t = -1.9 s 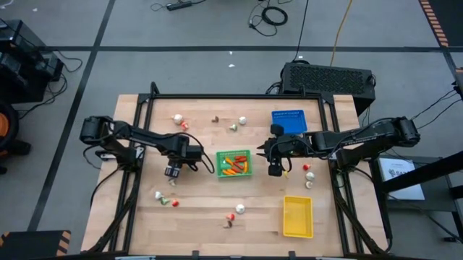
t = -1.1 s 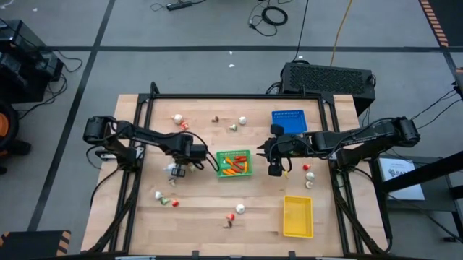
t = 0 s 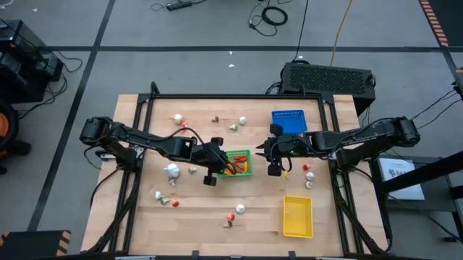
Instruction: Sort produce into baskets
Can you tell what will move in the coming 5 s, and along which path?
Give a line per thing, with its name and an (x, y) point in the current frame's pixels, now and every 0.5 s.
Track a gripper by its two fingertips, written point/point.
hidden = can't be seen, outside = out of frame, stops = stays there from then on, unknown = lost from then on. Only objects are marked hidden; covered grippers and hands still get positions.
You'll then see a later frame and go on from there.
robot's left gripper: (229, 162)/(228, 166) (224, 151)/(224, 160) (205, 147)/(206, 155) (190, 128)/(192, 135) (192, 132)/(194, 139) stops
robot's right gripper: (256, 153)/(256, 149) (256, 153)/(256, 149) (253, 159)/(253, 155) (256, 179)/(257, 175) (302, 171)/(305, 169) (309, 171)/(317, 167) (309, 178)/(318, 174) (310, 181)/(317, 177) (312, 180)/(316, 178) (305, 176)/(305, 176) (310, 174)/(313, 173)

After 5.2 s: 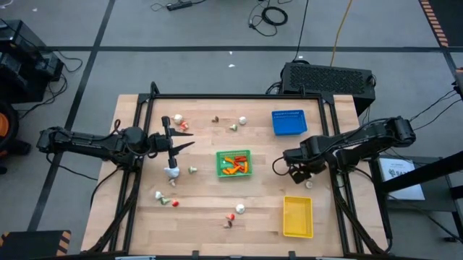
small white garlic: (310, 176) (310, 176) (310, 176) hidden hidden hidden hidden hidden (296, 129) stops
robot's right gripper: (309, 177)/(316, 174) (310, 181)/(318, 177) (310, 180)/(315, 177) (312, 178)/(312, 178) (300, 168)/(300, 168) (296, 133)/(296, 133) (296, 124)/(297, 124) (294, 120)/(296, 119) (285, 123)/(289, 121) (261, 125)/(265, 122) (243, 173)/(242, 167)

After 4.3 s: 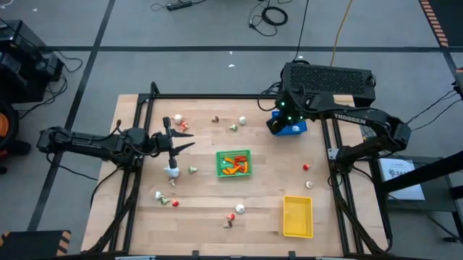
small white garlic: (240, 209) (240, 209) (240, 209) (240, 209) (240, 209) (241, 209) (243, 206) (245, 201) hidden hidden (284, 128)
robot's right gripper: (274, 124)/(277, 121) (246, 146)/(247, 141) (237, 197)/(235, 192) (237, 212)/(234, 206) (240, 213)/(237, 208) (241, 213)/(239, 208) (240, 211)/(240, 210) (242, 194)/(242, 194) (262, 138)/(262, 138) (278, 117)/(278, 116) (281, 117)/(284, 115)

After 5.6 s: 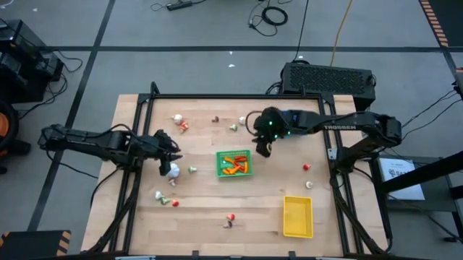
large white garlic: (171, 170) (171, 170) (171, 170) (171, 170) (171, 170) (172, 170) (184, 160) (221, 134) (260, 125) (288, 122) (292, 118)
robot's left gripper: (181, 151)/(182, 156) (167, 161)/(169, 166) (165, 162)/(166, 167) (165, 165)/(166, 170) (165, 166)/(166, 172) (166, 168)/(166, 169) (177, 161)/(177, 161) (213, 135)/(213, 135) (261, 123)/(261, 124) (279, 122)/(279, 122) (284, 118)/(284, 118)
robot's right gripper: (252, 141)/(253, 136) (240, 159)/(240, 153) (240, 162)/(239, 157) (241, 163)/(240, 157) (241, 163)/(240, 157) (241, 163)/(240, 157) (242, 163)/(241, 158) (251, 151)/(252, 145) (261, 150)/(262, 145) (266, 155)/(267, 149) (268, 157)/(269, 152)

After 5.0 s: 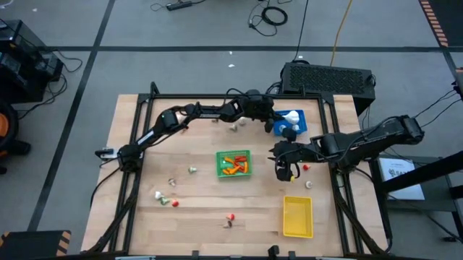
robot's left gripper: (284, 118)/(284, 118) (282, 117)/(283, 120) (260, 117)/(262, 122) (197, 131)/(198, 137) (171, 155)/(172, 162) (174, 135)/(174, 142) (165, 116)/(165, 122) (171, 117)/(171, 122) (176, 116)/(175, 122) (176, 119)/(176, 120) (178, 113)/(178, 114)
robot's right gripper: (268, 157)/(269, 152) (268, 157)/(269, 152) (268, 157)/(269, 152) (267, 157)/(268, 152) (262, 159)/(262, 153) (252, 161)/(253, 155) (255, 161)/(256, 156) stops

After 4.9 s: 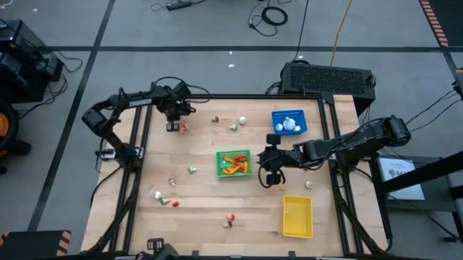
pinkish white garlic: hidden (213, 110) (253, 114) (268, 114) (279, 115) (280, 119) (278, 119) (278, 119) (278, 119) (278, 119) hidden
robot's left gripper: (175, 118)/(175, 119) (207, 112)/(208, 114) (253, 117)/(254, 118) (278, 116)/(279, 117) (278, 117)/(278, 118) (276, 112)/(278, 118) (269, 110)/(271, 116) (234, 113)/(234, 118) (231, 112)/(231, 118) (198, 103)/(199, 106) (187, 117)/(188, 120)
robot's right gripper: (257, 162)/(257, 156) (264, 156)/(265, 150) (275, 138)/(278, 133) (278, 138)/(281, 133) (277, 138)/(280, 133) (277, 138)/(280, 133) (278, 139)/(281, 134) (276, 143)/(279, 137) (277, 143)/(279, 138) (264, 143)/(266, 138) (248, 122)/(251, 117)

